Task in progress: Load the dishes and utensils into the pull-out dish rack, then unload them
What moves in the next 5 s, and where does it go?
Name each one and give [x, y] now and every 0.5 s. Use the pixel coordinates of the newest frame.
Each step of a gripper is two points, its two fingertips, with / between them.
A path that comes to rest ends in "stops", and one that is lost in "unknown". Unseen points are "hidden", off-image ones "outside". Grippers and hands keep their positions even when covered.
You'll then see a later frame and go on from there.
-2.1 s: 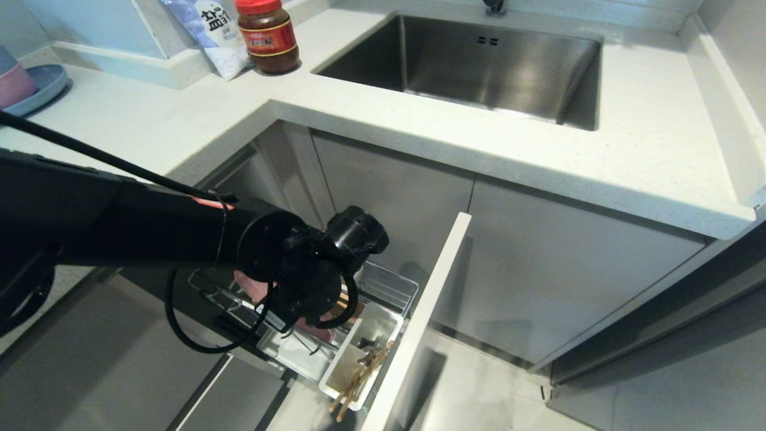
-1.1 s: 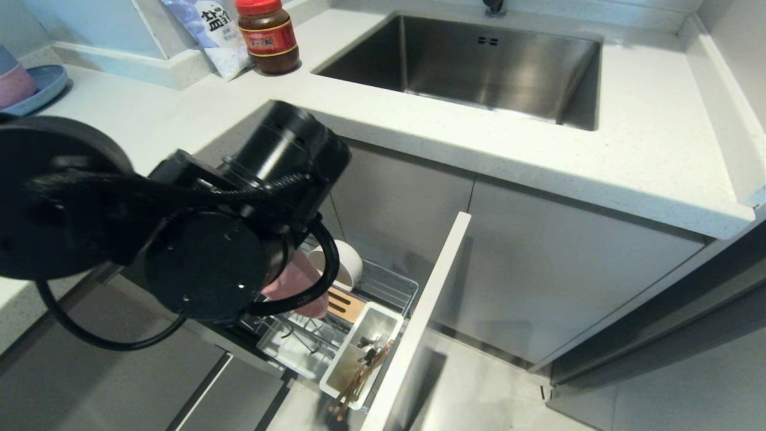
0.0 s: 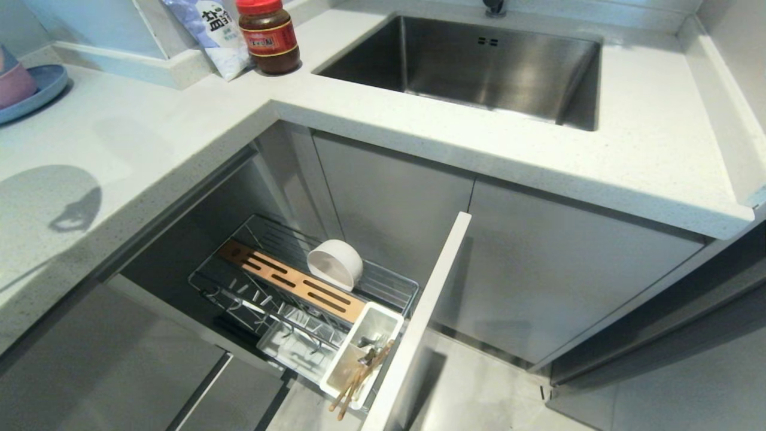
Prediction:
robot's left gripper: outside outside outside outside outside outside outside outside/[26, 204] outside/[66, 190] [44, 143]/[93, 115] [186, 154]/[186, 153]

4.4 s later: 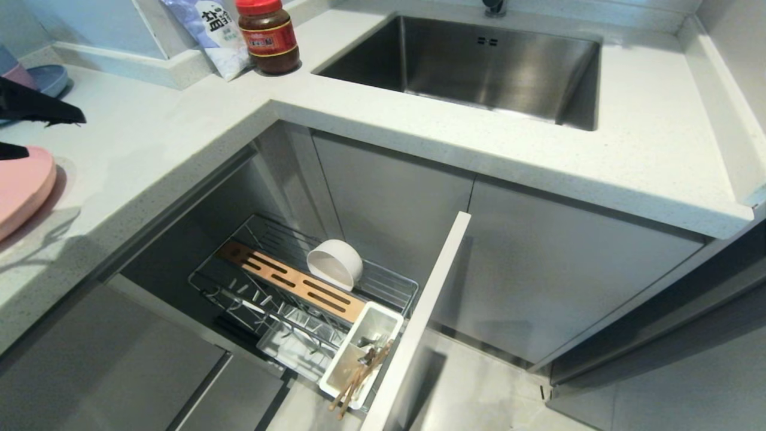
robot's left gripper: [25, 148]/[90, 122] [163, 139]/[164, 138] [258, 209]/[259, 208] [298, 247]/[299, 246] [310, 265]/[311, 264] [308, 278]/[332, 261] [318, 282]/[354, 258] [325, 273]/[364, 247] [329, 270]/[364, 247] [346, 258]/[347, 257] [344, 254]/[346, 253]

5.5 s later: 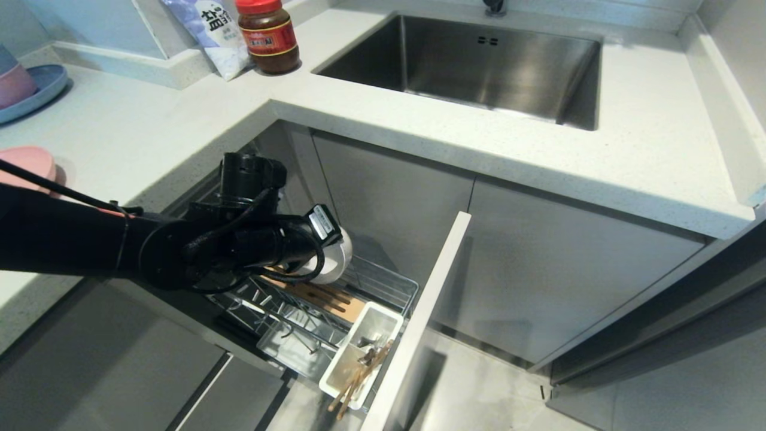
white bowl: [322, 254] [234, 178] [147, 101] hidden hidden hidden hidden hidden hidden hidden hidden
robot's left gripper: [341, 236]/[342, 236] [318, 192]/[319, 192] [185, 77]/[186, 75] outside outside outside outside outside outside outside outside

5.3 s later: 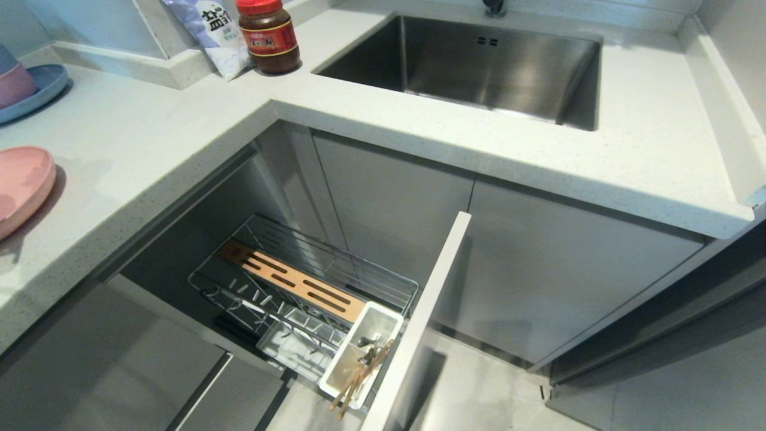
robot's left gripper: outside outside outside outside outside outside [128, 83]/[129, 81] [275, 216]/[277, 215] [311, 285]/[312, 285] [337, 326]/[338, 326] [333, 355]/[355, 343]

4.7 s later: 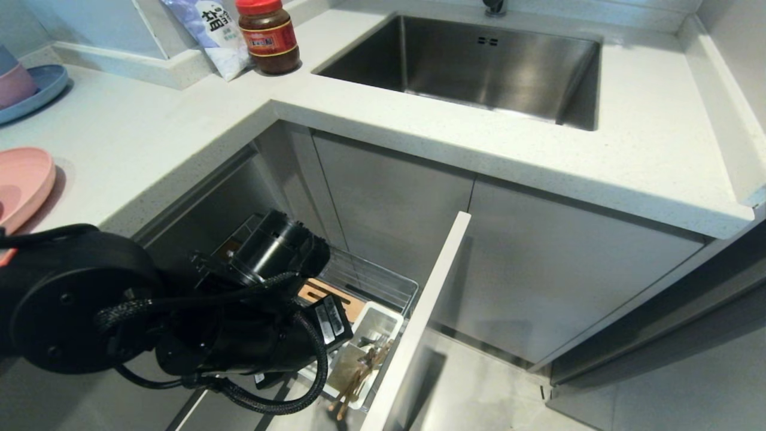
robot's left gripper: [338, 343]/[339, 342] [331, 364]/[368, 344] [333, 380]/[384, 352] [335, 387]/[389, 358] [333, 385]/[389, 355] [332, 375]/[389, 343] [334, 372]/[391, 339] [336, 373]/[391, 340] [336, 374]/[391, 340] [349, 366]/[378, 349] [360, 359]/[368, 354]

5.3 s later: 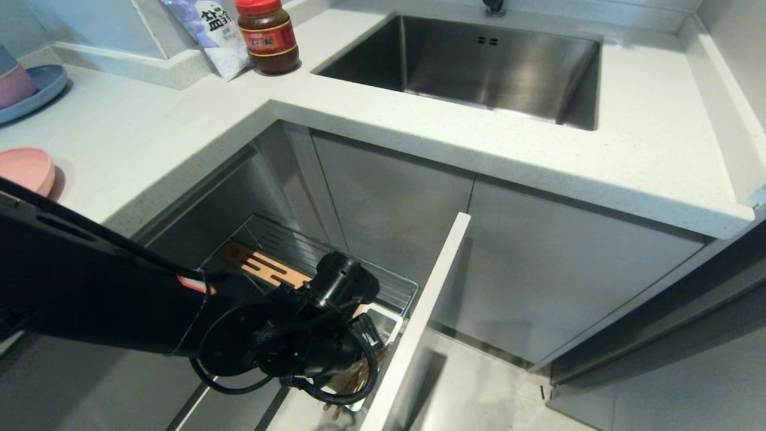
metal spoon: hidden [364, 341] [362, 337] [359, 337] [360, 336] [360, 330] [357, 326] [348, 310] [339, 295] [323, 279] [293, 237]
metal fork: hidden [360, 338] [358, 333] [356, 334] [356, 332] [355, 327] [351, 322] [342, 307] [333, 291] [317, 274] [280, 233]
robot's left gripper: [359, 358]/[367, 353] [354, 333]/[360, 329] [352, 326]/[358, 322] [344, 341]/[351, 337] [342, 337]/[349, 334] [338, 325]/[343, 322] [333, 318]/[339, 315] [324, 314]/[328, 312] [303, 289]/[307, 287] [284, 273]/[288, 270] [235, 232]/[240, 229]

